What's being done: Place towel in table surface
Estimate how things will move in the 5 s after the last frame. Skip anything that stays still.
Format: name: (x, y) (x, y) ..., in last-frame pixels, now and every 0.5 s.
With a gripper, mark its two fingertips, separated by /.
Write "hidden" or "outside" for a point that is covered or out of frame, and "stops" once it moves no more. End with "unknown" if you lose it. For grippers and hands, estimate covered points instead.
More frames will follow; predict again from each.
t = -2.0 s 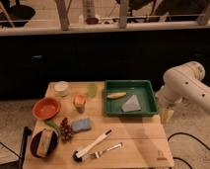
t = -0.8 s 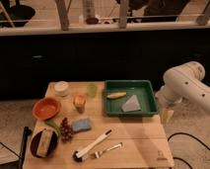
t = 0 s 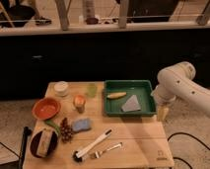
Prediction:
robot's right gripper: (159, 120)/(153, 97) (154, 118)/(148, 96) (149, 116)/(142, 95) (147, 114)/(139, 94) (145, 111)/(137, 92) (144, 110)/(136, 92) (144, 109)/(136, 91) (143, 109)/(136, 91) (143, 110)/(136, 93) (142, 111)/(136, 94) (142, 112)/(136, 96)

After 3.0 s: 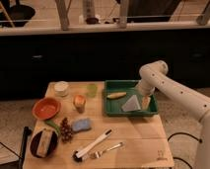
robot's right gripper: (144, 109)/(136, 91) (143, 109)/(136, 91) (143, 110)/(136, 93) (142, 111)/(136, 94) (142, 112)/(136, 96) (143, 114)/(137, 97) (143, 115)/(137, 98) (143, 115)/(137, 99) (143, 115)/(138, 100) (143, 114)/(138, 101) (143, 114)/(139, 102)

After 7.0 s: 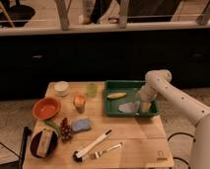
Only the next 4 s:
robot's right gripper: (144, 114)/(136, 97) (142, 114)/(134, 97) (137, 113)/(131, 100) (134, 110)/(133, 107) (135, 109)/(134, 108) (138, 113)/(132, 102) (140, 115)/(131, 98) (140, 115)/(130, 99) (136, 112)/(131, 105)

